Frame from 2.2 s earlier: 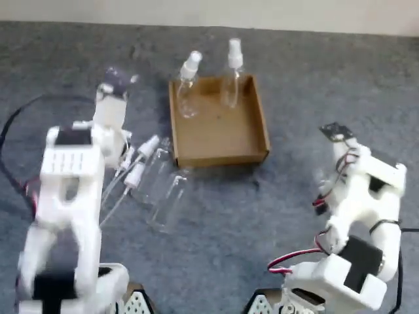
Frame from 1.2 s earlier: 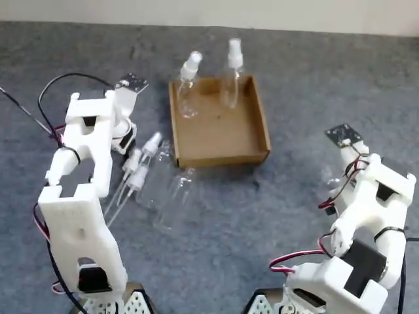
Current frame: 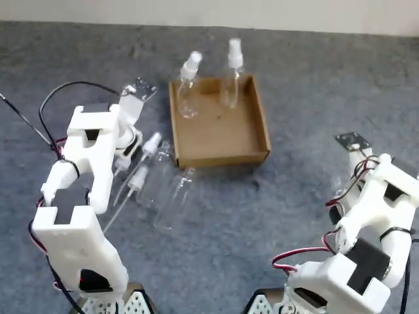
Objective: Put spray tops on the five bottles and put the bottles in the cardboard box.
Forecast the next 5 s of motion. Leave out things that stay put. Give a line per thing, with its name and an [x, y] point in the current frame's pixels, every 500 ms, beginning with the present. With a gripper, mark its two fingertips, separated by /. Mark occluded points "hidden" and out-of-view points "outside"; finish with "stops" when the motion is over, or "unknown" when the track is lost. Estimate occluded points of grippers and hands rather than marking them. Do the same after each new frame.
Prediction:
white spray top: [118, 169] [103, 165] [110, 169] [118, 173] [120, 175] [120, 175] hidden [24, 170] [17, 173] [11, 162] [56, 156]
clear plastic bottle: [351, 200] [360, 204] hidden hidden hidden hidden [308, 174] [319, 200] [318, 199] [313, 195] [255, 206]
left gripper: [118, 156]/[129, 160] [105, 151]/[116, 155] [110, 155]/[122, 158] [116, 158]/[127, 162] [118, 160]/[130, 163] [114, 155]/[126, 158] [82, 149]/[95, 152] [17, 152]/[29, 154] [20, 156]/[33, 160] [9, 148]/[22, 151] [54, 137]/[69, 140]
right gripper: [336, 209]/[359, 198] [346, 213]/[369, 203] [342, 210]/[364, 202] [338, 208]/[360, 202] [338, 204]/[361, 199] [318, 182]/[343, 178] [291, 161]/[319, 157] [303, 184]/[331, 177] [301, 186]/[328, 178] [294, 185]/[322, 177] [233, 192]/[261, 181]

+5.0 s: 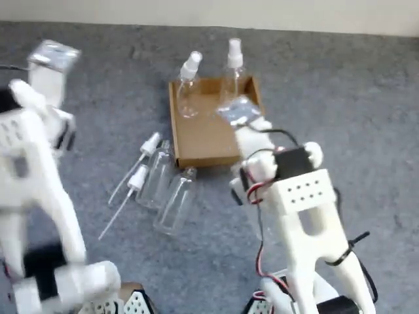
white spray top: [56, 156] [96, 133] [105, 119] [117, 127] [143, 143] [166, 152] [181, 144] [179, 144] [176, 157] [173, 166] [172, 164]
clear plastic bottle: [255, 206] [204, 200] [193, 195] [187, 196] [183, 190] [188, 194] [193, 179] [193, 179] [189, 190] [185, 197] [185, 195]
left gripper: [54, 137]/[69, 140] [86, 114]/[107, 112] [71, 103]/[96, 96] [86, 112]/[111, 105] [118, 128]/[142, 122] [141, 142]/[162, 138] [135, 146]/[155, 142] [113, 139]/[136, 135] [122, 131]/[145, 128] [129, 125]/[152, 123] [125, 116]/[150, 113]
right gripper: [233, 192]/[261, 181] [185, 199]/[210, 179] [164, 192]/[191, 171] [162, 201]/[187, 177] [160, 197]/[185, 172] [165, 196]/[190, 168] [176, 180]/[203, 156] [177, 180]/[204, 155] [173, 191]/[199, 166] [169, 198]/[195, 173] [168, 196]/[194, 171]

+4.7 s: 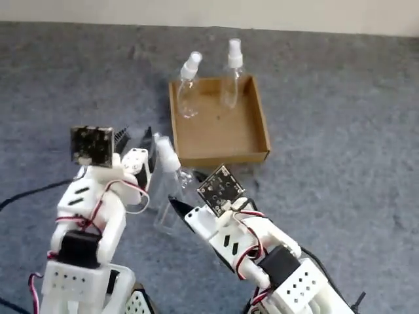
white spray top: [172, 164] [172, 164] [170, 164] [171, 165] [171, 166] [181, 152] [176, 118] [169, 93] [188, 100] [190, 76] [187, 82]
clear plastic bottle: [185, 196] [185, 195] [186, 196] [187, 197] [188, 197] [198, 184] [193, 150] [184, 125] [196, 129] [195, 100] [192, 105]
left gripper: [128, 128]/[150, 126] [122, 108]/[149, 105] [147, 129]/[171, 130] [147, 134]/[175, 136] [140, 132]/[173, 136] [119, 135]/[157, 136] [122, 148]/[163, 153] [143, 156]/[183, 169] [137, 151]/[167, 161] [101, 147]/[111, 147] [101, 147]/[111, 147]
right gripper: [168, 196]/[194, 171] [168, 196]/[193, 171] [169, 199]/[193, 172] [169, 199]/[193, 172] [168, 199]/[193, 173] [177, 186]/[203, 161] [171, 154]/[199, 134] [161, 130]/[192, 114] [174, 131]/[209, 115] [177, 102]/[207, 93] [174, 106]/[203, 96]

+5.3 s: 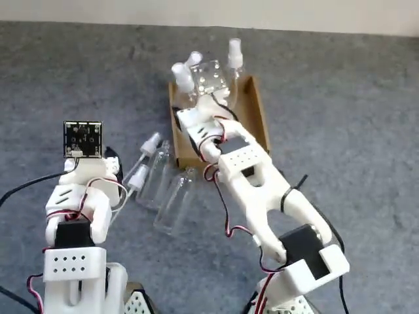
white spray top: [186, 86] [187, 91] [187, 91] [188, 94] [189, 98] stops
clear plastic bottle: [191, 109] [191, 113] [191, 113] [191, 115] stops
clear plastic bottle: [175, 202] [175, 202] [175, 202] [175, 202] [175, 202] [175, 202] [175, 202] [175, 202] [192, 196] [228, 192] [313, 200]
left gripper: [101, 147]/[111, 147] [101, 147]/[111, 147] [101, 147]/[111, 147] [101, 147]/[111, 147] [101, 147]/[111, 147] [101, 147]/[111, 147] [101, 147]/[111, 147] [101, 147]/[111, 147] [101, 147]/[111, 147] [102, 149]/[112, 148] [111, 148]/[124, 150]
right gripper: [173, 108]/[201, 98] [174, 113]/[202, 103] [174, 113]/[204, 103] [174, 114]/[208, 103] [172, 114]/[209, 102] [169, 119]/[207, 105] [162, 156]/[199, 142] [159, 202]/[190, 193] [179, 200]/[205, 194] [218, 197]/[241, 192] [305, 209]/[328, 200]

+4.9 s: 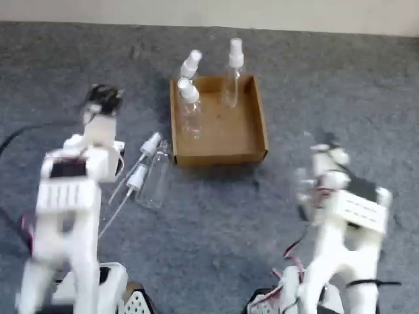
white spray top: [142, 158] [142, 158] [133, 155] [124, 152] [115, 149] [111, 146] [106, 142] [103, 144] [107, 165] hidden hidden
white spray top: [130, 190] [130, 190] [127, 189] [124, 187] [120, 186] [120, 186] [120, 186] [120, 186] [120, 186] hidden hidden
clear plastic bottle: [308, 200] [333, 204] [333, 204] [333, 204] [333, 204] [334, 203] [335, 202] [336, 201] hidden hidden hidden
left gripper: [105, 154]/[118, 156] [134, 126]/[150, 130] [128, 130]/[143, 134] [122, 135]/[135, 139] [116, 139]/[128, 143] [112, 136]/[124, 140] [108, 132]/[120, 136] [106, 133]/[118, 137] [114, 156]/[127, 161] [126, 178]/[138, 183] [124, 174]/[137, 179]
right gripper: [300, 208]/[323, 200] [323, 215]/[345, 201] [323, 215]/[345, 201] [323, 215]/[345, 201] [323, 215]/[345, 201] [324, 215]/[345, 202] [324, 215]/[346, 202] [323, 215]/[345, 202] [318, 207]/[341, 199] [320, 200]/[343, 197] [322, 201]/[349, 196]

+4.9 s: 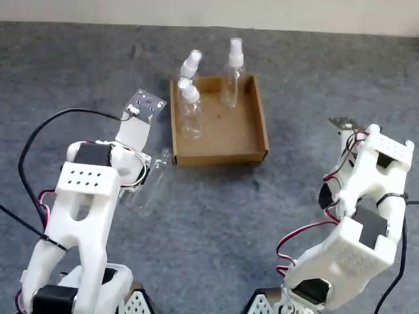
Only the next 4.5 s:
white spray top: hidden hidden [108, 156] [95, 132] [111, 137] [129, 150] [133, 155] [135, 152] [136, 147] [140, 154]
clear plastic bottle: hidden hidden [302, 181] [209, 198] [186, 206] [183, 204] [181, 190] [181, 184] [181, 182] [184, 187]
left gripper: [126, 178]/[138, 183] [117, 159]/[131, 163] [103, 140]/[120, 141] [67, 121]/[89, 115] [80, 129]/[104, 120] [104, 139]/[125, 131] [106, 144]/[125, 136] [93, 142]/[113, 134] [78, 139]/[100, 131] [68, 117]/[91, 105]
right gripper: [323, 205]/[350, 200] [317, 186]/[342, 182] [291, 175]/[315, 171] [186, 200]/[209, 179] [162, 212]/[184, 186] [159, 211]/[182, 184] [152, 194]/[181, 169] [150, 188]/[180, 164] [151, 186]/[179, 162] [154, 192]/[181, 167]

